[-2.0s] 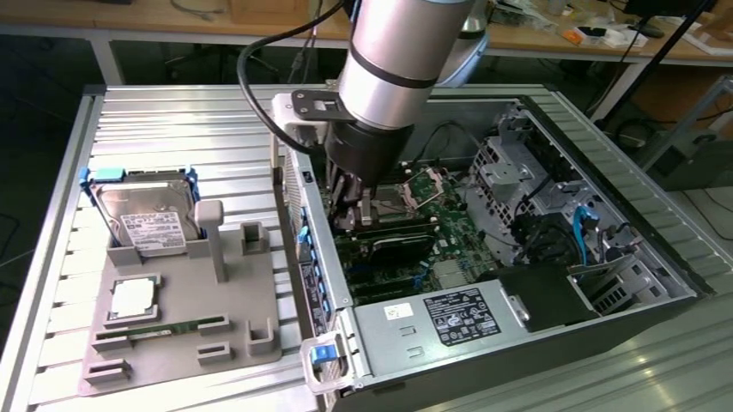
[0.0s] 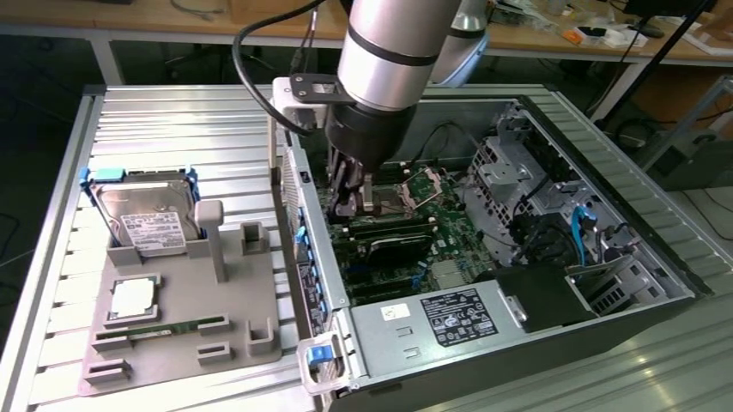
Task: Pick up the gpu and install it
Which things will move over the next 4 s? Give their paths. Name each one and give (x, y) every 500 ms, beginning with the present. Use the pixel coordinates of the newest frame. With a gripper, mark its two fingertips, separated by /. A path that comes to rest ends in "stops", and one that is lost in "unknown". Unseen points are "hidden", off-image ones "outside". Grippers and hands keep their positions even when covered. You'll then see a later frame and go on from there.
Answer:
gripper: (336, 218)/(336, 218) (334, 220)/(334, 220) (331, 222)/(332, 222) (330, 224)/(330, 224) (329, 225)/(329, 225) (328, 228)/(328, 228) (331, 224)/(331, 224) (348, 218)/(348, 218) (352, 217)/(352, 218)

